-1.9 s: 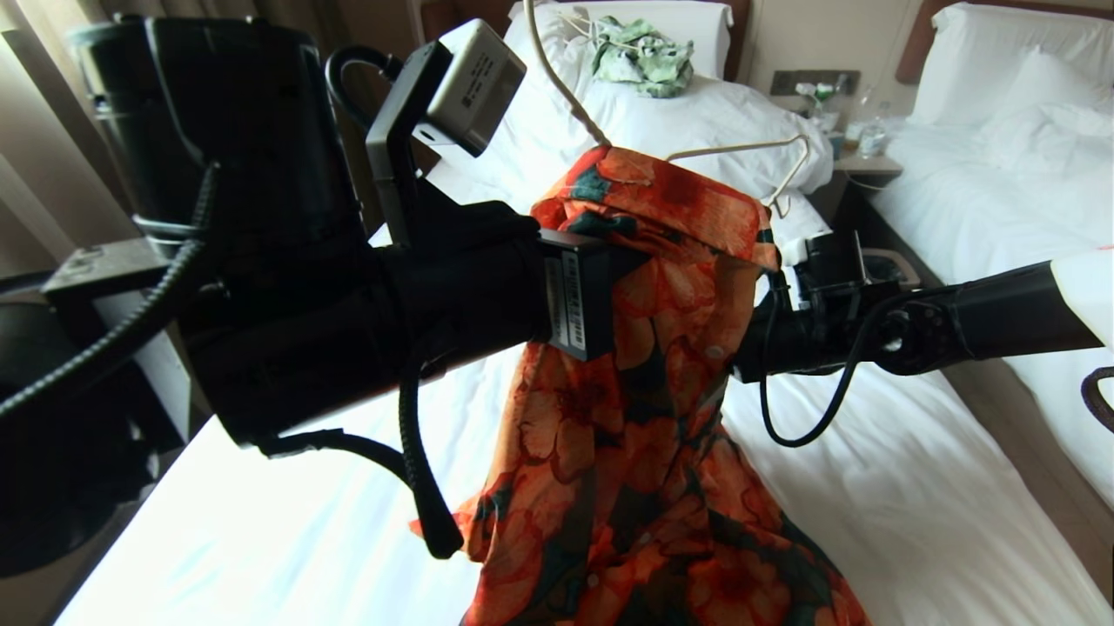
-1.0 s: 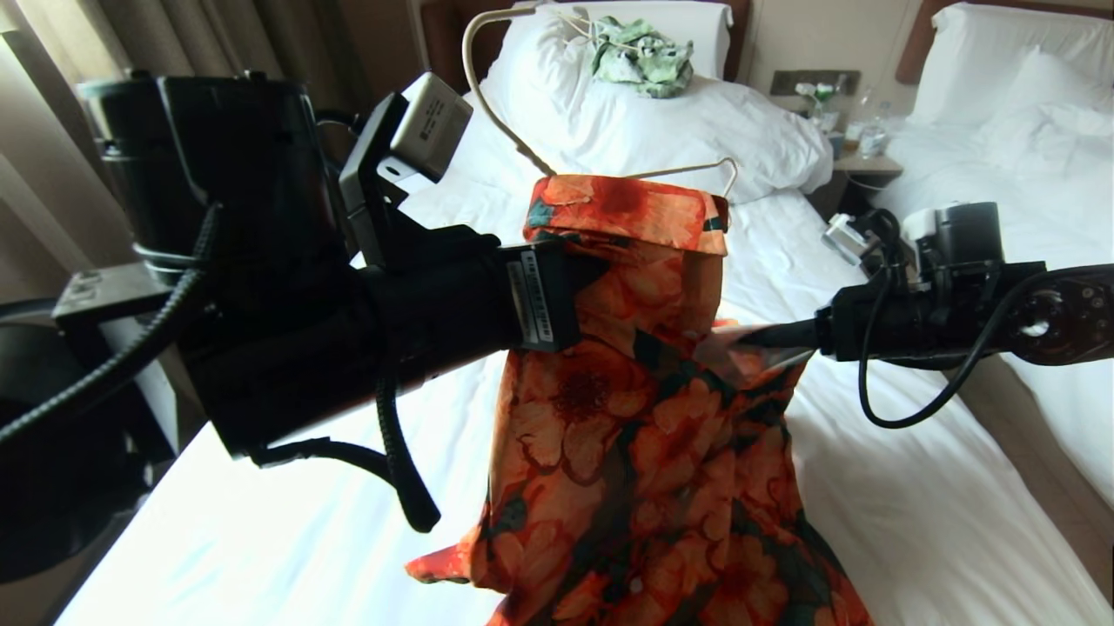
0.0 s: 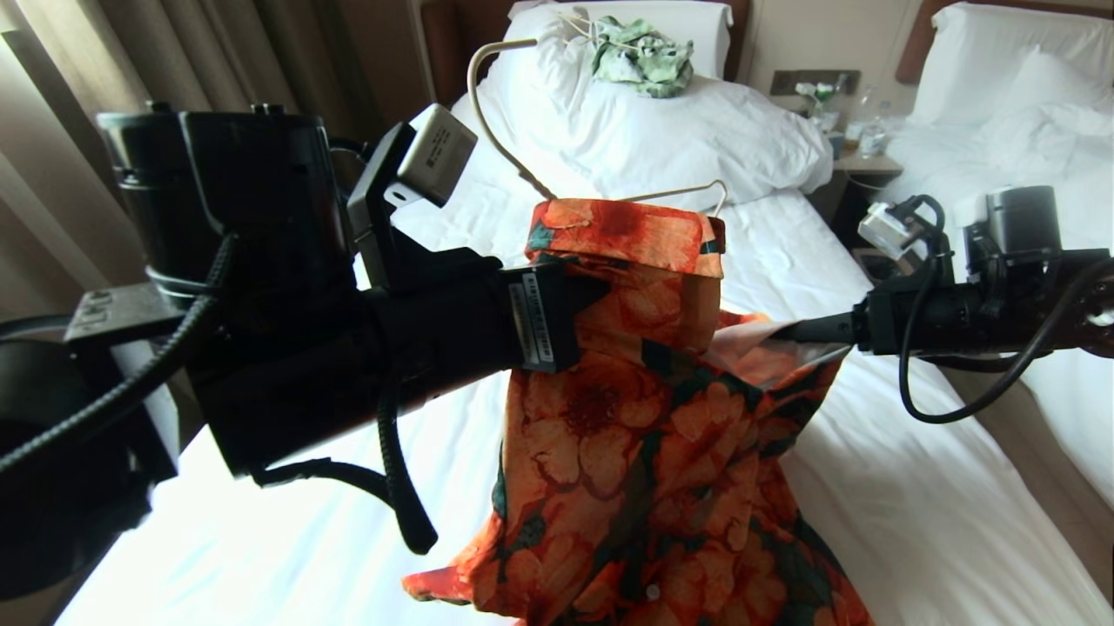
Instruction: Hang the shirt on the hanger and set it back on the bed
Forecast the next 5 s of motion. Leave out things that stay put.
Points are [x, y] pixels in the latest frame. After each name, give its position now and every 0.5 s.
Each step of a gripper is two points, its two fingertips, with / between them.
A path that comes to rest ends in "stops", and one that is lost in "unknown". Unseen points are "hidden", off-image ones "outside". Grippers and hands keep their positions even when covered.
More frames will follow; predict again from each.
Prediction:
orange floral shirt: [648, 463] [659, 470] [670, 485] [683, 498] [697, 505] [711, 510] [711, 507] [706, 486] [701, 461] [704, 443] [712, 429]
beige wire hanger: [597, 233] [604, 260] [630, 295] [656, 319] [672, 349] [692, 380] [694, 388] [688, 360] [689, 313] [700, 276] [718, 250]
robot's left gripper: [594, 283]/[601, 283] [609, 325]/[615, 325] [655, 369]/[663, 370] [677, 389]/[685, 392] [693, 425]/[702, 428] [713, 452]/[722, 456] [718, 460]/[727, 464] [696, 417]/[704, 419] [695, 359]/[704, 361] [704, 315]/[712, 316] [725, 301]/[734, 301]
robot's right gripper: [765, 329]/[765, 329] [767, 308]/[768, 309] [763, 297]/[763, 297] [759, 291]/[759, 291] [760, 282]/[760, 282] [765, 269]/[766, 269] [764, 265]/[764, 265] [771, 235]/[772, 236] [783, 200]/[783, 200] [760, 179]/[760, 179] [757, 163]/[756, 163]

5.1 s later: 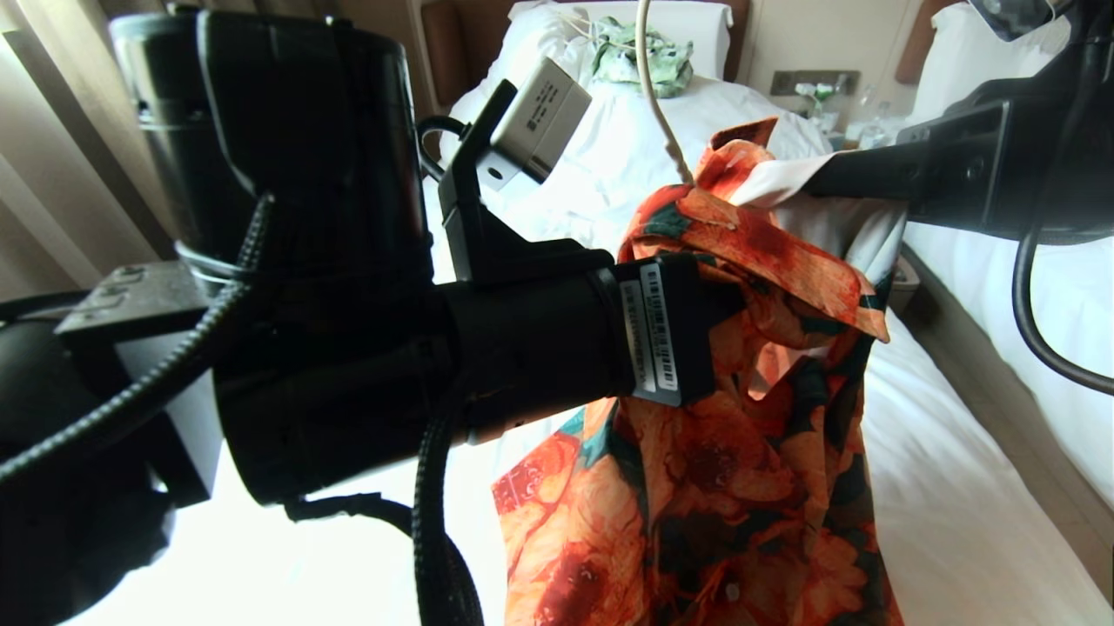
orange floral shirt: [714, 428] [730, 420] [744, 412] [743, 397] [752, 379] [741, 370] [731, 362] [734, 370] [743, 381] stops
beige wire hanger: [721, 247] [726, 251] [732, 251] [740, 228] [743, 203] [735, 189] [728, 174] [748, 191] [767, 207] [773, 216] [774, 216]
robot's left gripper: [726, 293]/[735, 293] [730, 302]/[739, 302] [741, 278]/[749, 277] [759, 251]/[767, 250] [761, 216]/[770, 214] [751, 195]/[760, 194] [748, 191]/[757, 189] [768, 214]/[778, 212] [793, 231]/[804, 230] [799, 242]/[809, 241] [799, 243]/[809, 242]
robot's right gripper: [759, 164]/[759, 164] [786, 155]/[785, 155] [785, 160]/[785, 160] [790, 159]/[789, 159] [802, 143]/[801, 143] [816, 129]/[810, 133] [876, 111]/[852, 141] [866, 44]/[867, 48] [822, 60]/[825, 58] [825, 97]/[854, 44] [774, 126]/[809, 41]

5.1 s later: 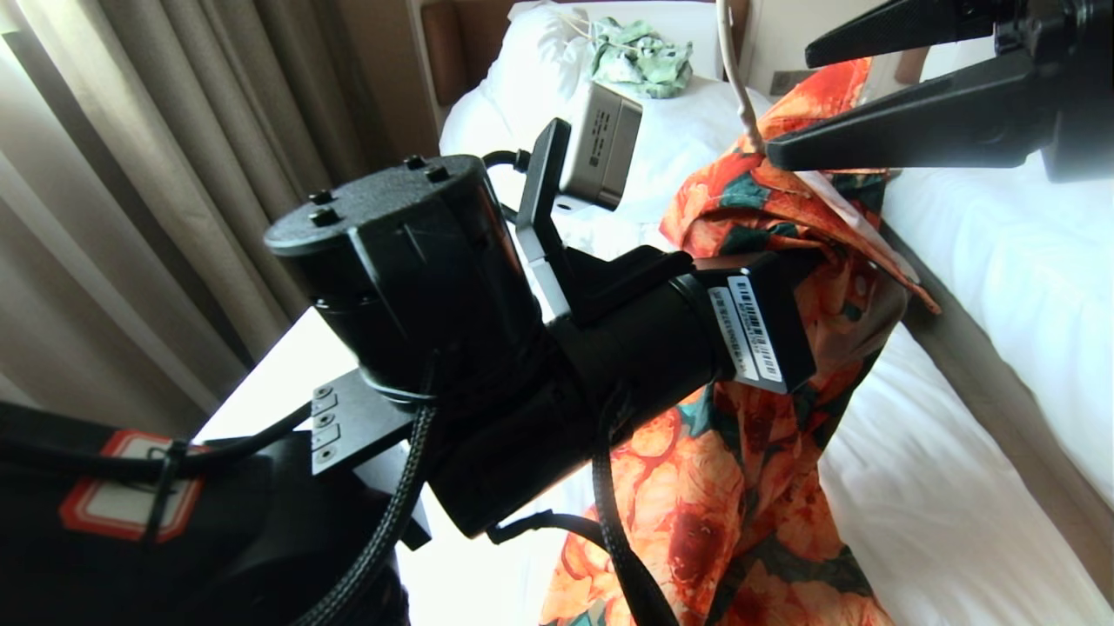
orange floral shirt: [748, 386] [746, 386] [741, 386] [736, 388] [733, 391] [729, 394] [726, 400] [728, 403] [729, 403] [731, 403] [752, 388]
beige wire hanger: [775, 216] [769, 205] [763, 197] [761, 196] [761, 197] [759, 198] [754, 200] [754, 200] [762, 198] [770, 194] [809, 168]
robot's left gripper: [799, 242]/[809, 241] [795, 234]/[805, 233] [791, 226]/[801, 225] [776, 227]/[786, 226] [758, 221]/[770, 219] [703, 212]/[790, 198] [644, 223]/[756, 205] [582, 213]/[682, 194] [520, 210]/[604, 190] [458, 216]/[532, 195] [371, 243]/[430, 229]
robot's right gripper: [766, 127]/[802, 38] [678, 151]/[731, 56] [649, 133]/[664, 109] [654, 139]/[659, 131] [655, 137]/[659, 129] [658, 130]/[663, 123] [664, 120]/[668, 114] [674, 111]/[679, 105] [683, 108]/[688, 102] [696, 109]/[701, 104] [739, 81]/[743, 76]

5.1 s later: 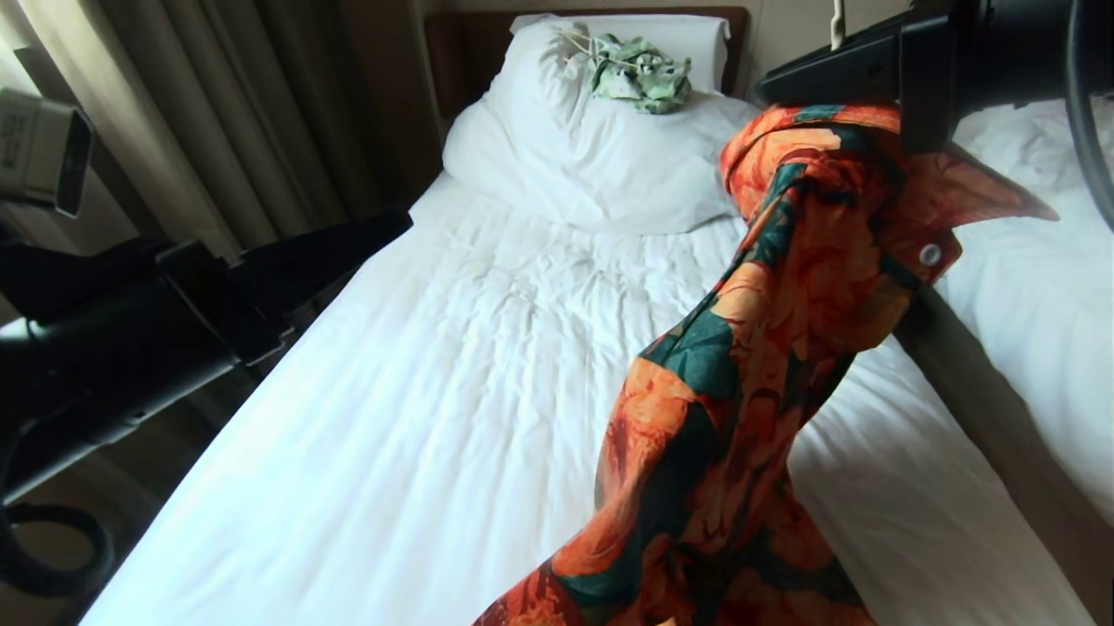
orange floral shirt: [759, 383] [787, 379] [811, 373] [807, 353] [801, 325] [801, 307] [813, 312] [815, 314] [794, 308] [773, 301] [767, 300]
beige wire hanger: [822, 160] [851, 162] [879, 159] [891, 124] [887, 112] [888, 106] [901, 107] [900, 108] [865, 118] [830, 129] [820, 132]
robot's left gripper: [346, 238]/[405, 220] [266, 238]/[336, 219] [238, 217]/[275, 200] [225, 232]/[226, 231] [195, 231]/[195, 231] [187, 235]/[188, 234] [184, 233]/[185, 232] [277, 263]/[277, 263] [377, 289]/[382, 289] [449, 322]/[499, 332] [507, 318]/[575, 333]
robot's right gripper: [756, 73]/[761, 69] [790, 81]/[795, 77] [809, 69]/[814, 64] [830, 27]/[836, 23] outside [850, 3]/outside [855, 7]/[862, 4] [871, 14]/[878, 11] [833, 5]/[841, 3] [796, 40]/[804, 37] [802, 40]/[810, 37]

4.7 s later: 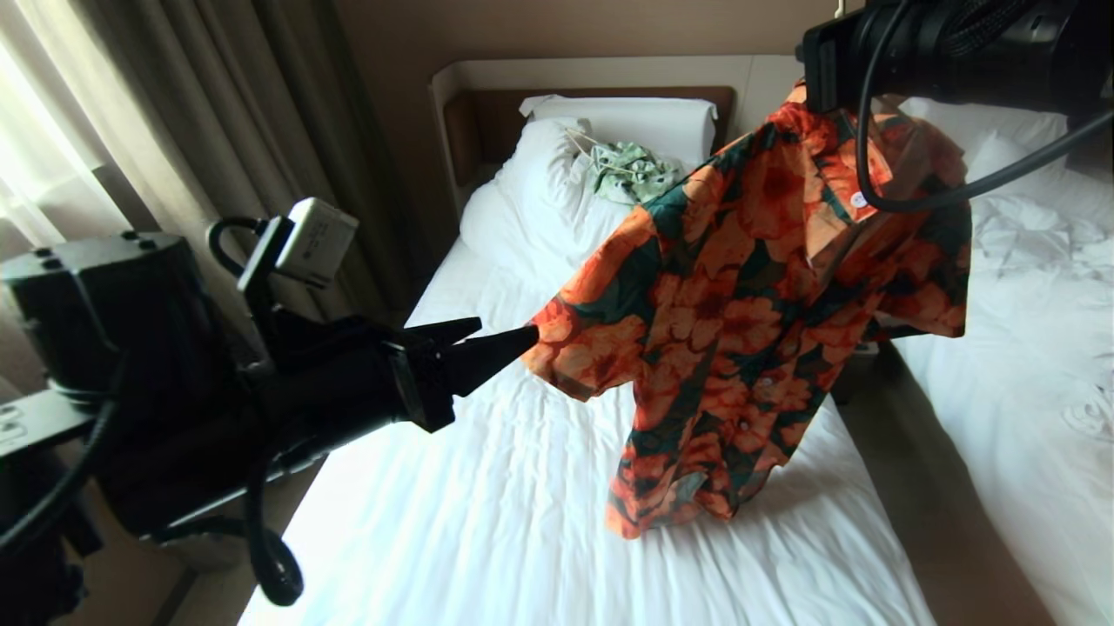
orange floral shirt: [766, 299] [767, 301] [769, 302] [763, 303] [756, 303] [751, 304] [749, 308] [743, 310] [724, 323] stops
robot's left gripper: [474, 323]/[533, 335] [513, 316]/[584, 332] [532, 314]/[608, 336] [565, 321]/[600, 332] [562, 315]/[563, 315] [526, 350]/[527, 350] [518, 337]/[519, 337] [526, 336]/[527, 337] [509, 386]/[510, 387] [503, 381]/[505, 381] [495, 378]/[496, 378]

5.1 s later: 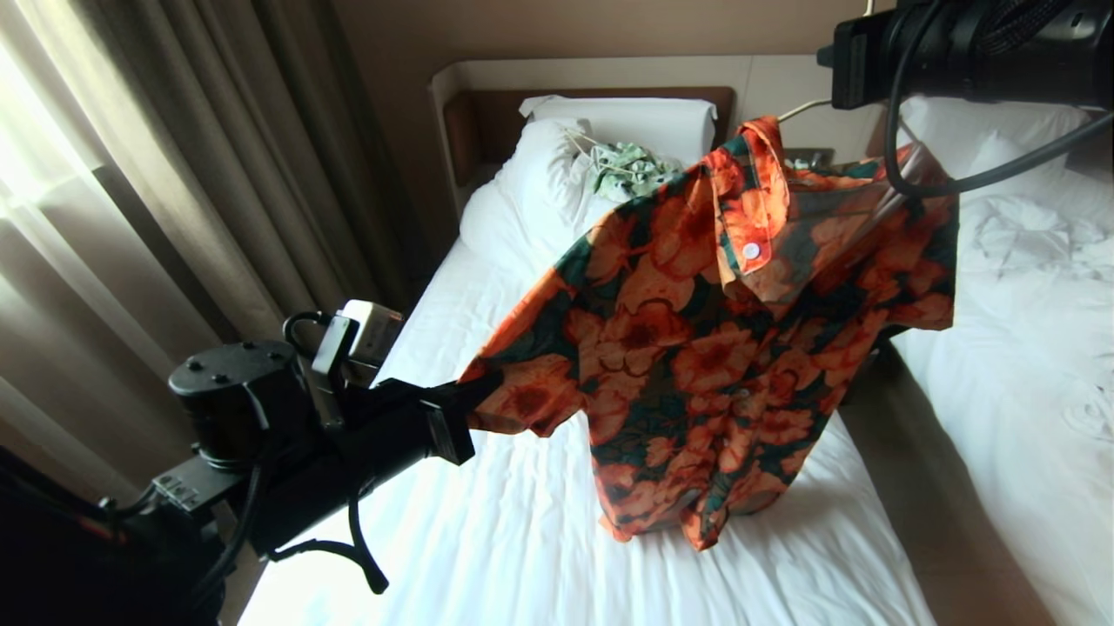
orange floral shirt: [721, 323] [735, 314] [735, 286] [725, 261] [714, 230] [719, 235] [721, 241] [715, 248] [703, 275] [692, 327] [682, 379]
beige wire hanger: [829, 132] [831, 121] [827, 90] [811, 57] [804, 14] [807, 14] [809, 16] [806, 27] [789, 64] [759, 130] [729, 195]
robot's left gripper: [493, 375]/[495, 376] [415, 362]/[459, 371] [309, 366]/[345, 370] [228, 415]/[229, 415] [141, 495]/[142, 496] [103, 517]/[105, 518] [97, 521]/[98, 522] [99, 524]/[101, 525] [88, 457]/[89, 457] [262, 374]/[263, 374] [496, 322]/[532, 333]
robot's right gripper: [817, 47]/[823, 45] [821, 28]/[828, 26] outside outside outside outside outside outside outside [735, 53]/[742, 51] [707, 126]/[713, 124]

